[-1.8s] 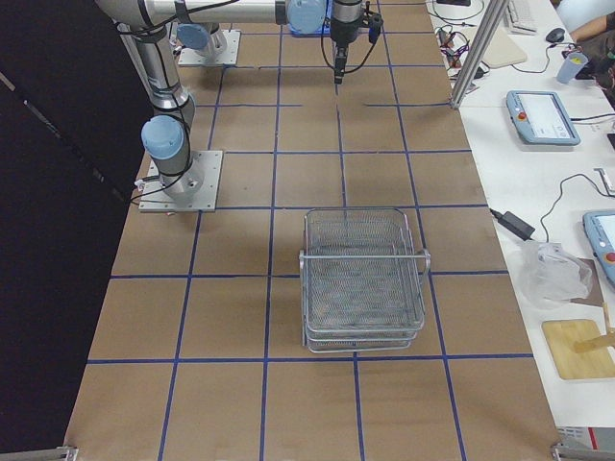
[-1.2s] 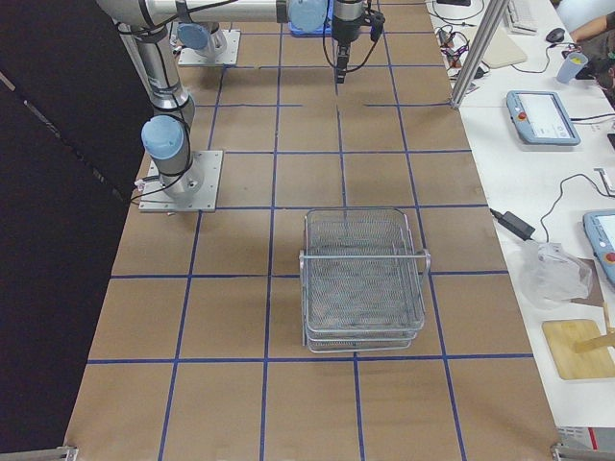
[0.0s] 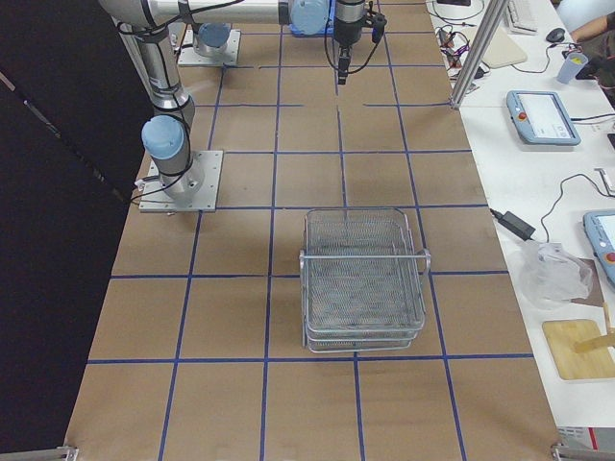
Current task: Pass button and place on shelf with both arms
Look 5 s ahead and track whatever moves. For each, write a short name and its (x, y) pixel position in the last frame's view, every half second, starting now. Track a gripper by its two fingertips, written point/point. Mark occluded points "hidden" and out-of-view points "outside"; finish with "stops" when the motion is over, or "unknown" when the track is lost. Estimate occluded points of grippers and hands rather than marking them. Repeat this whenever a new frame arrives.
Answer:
black two-finger gripper: (342, 85)/(342, 77) (342, 85)/(342, 77) (343, 85)/(343, 78) (344, 85)/(344, 77) (347, 83)/(347, 75) (350, 82)/(350, 74) (353, 82)/(353, 74) (361, 74)/(354, 65) (369, 65)/(353, 57) (358, 53)/(341, 48) (347, 41)/(329, 40)

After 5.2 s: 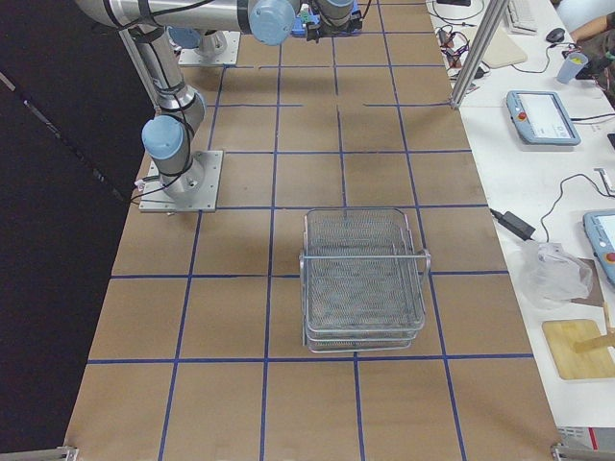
red-capped push button: hidden hidden (325, 22) (324, 22) (324, 21) (323, 21) (322, 20) (322, 25) (322, 31) (339, 98) (356, 166)
black two-finger gripper: (342, 36)/(323, 37) (336, 28)/(317, 28) (333, 23)/(316, 23) (332, 22)/(316, 22) (330, 21)/(317, 21) (329, 21)/(317, 21) (328, 20)/(316, 20) (328, 25)/(316, 25) (328, 31)/(316, 31) (345, 99)/(333, 99) (362, 167)/(350, 167)

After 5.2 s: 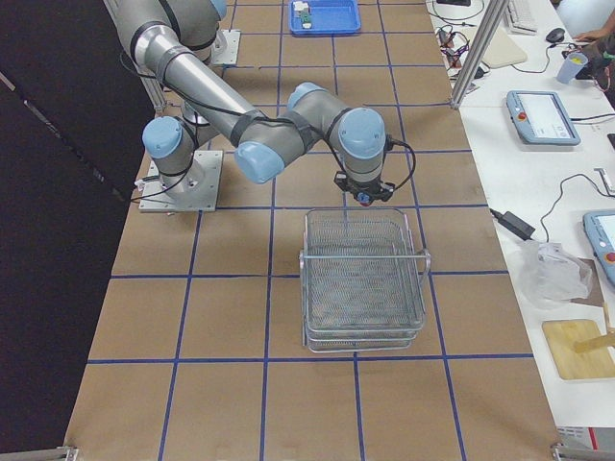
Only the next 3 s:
red-capped push button: (363, 197) (362, 210) (361, 222) (359, 235) stops
black two-finger gripper: (370, 199)/(357, 198) (371, 198)/(356, 194) (371, 197)/(354, 190) (372, 196)/(353, 186) (359, 151)/(349, 143) (346, 106)/(344, 98) (339, 83)/(342, 75)

